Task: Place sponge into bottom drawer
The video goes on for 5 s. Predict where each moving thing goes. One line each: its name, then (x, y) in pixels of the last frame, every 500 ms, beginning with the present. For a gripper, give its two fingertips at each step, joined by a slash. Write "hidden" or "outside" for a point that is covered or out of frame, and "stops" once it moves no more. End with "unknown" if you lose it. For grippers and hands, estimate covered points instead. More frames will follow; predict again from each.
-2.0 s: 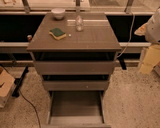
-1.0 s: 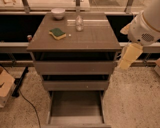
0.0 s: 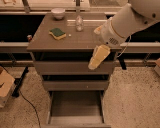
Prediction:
robot gripper with yellow fingers: (91, 68)/(94, 32) (78, 62)/(83, 29) (74, 60)/(79, 29) (67, 55)/(73, 27) (59, 49)/(68, 25) (54, 44)/(65, 24) (50, 40)/(64, 24) (48, 39)/(62, 24) (49, 39)/(62, 25) (52, 37)/(62, 28) (55, 36)/(61, 29)

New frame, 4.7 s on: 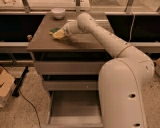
green and yellow sponge: (58, 34) (58, 33) (60, 35) (64, 41) (72, 57) (79, 72) (82, 80) (82, 82) (81, 84) (79, 90) (79, 97)
robot gripper with yellow fingers: (54, 36)/(60, 29) (56, 36)/(62, 29) (59, 38)/(64, 29) (64, 45)/(68, 35) (72, 61)/(74, 50) (79, 78)/(81, 65) (82, 85)/(84, 73) (82, 87)/(84, 76) (81, 89)/(83, 79) (78, 94)/(81, 84) (78, 100)/(81, 91)

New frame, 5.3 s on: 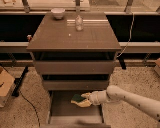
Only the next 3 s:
green and yellow sponge: (79, 101) (80, 103) (78, 104) (77, 106) (76, 107) (76, 109) (76, 111)
robot gripper with yellow fingers: (78, 104)/(82, 96) (79, 106)/(82, 98) (78, 107)/(80, 99) (76, 109)/(79, 102) (76, 110)/(79, 103) (75, 112)/(79, 105) (75, 114)/(79, 107)

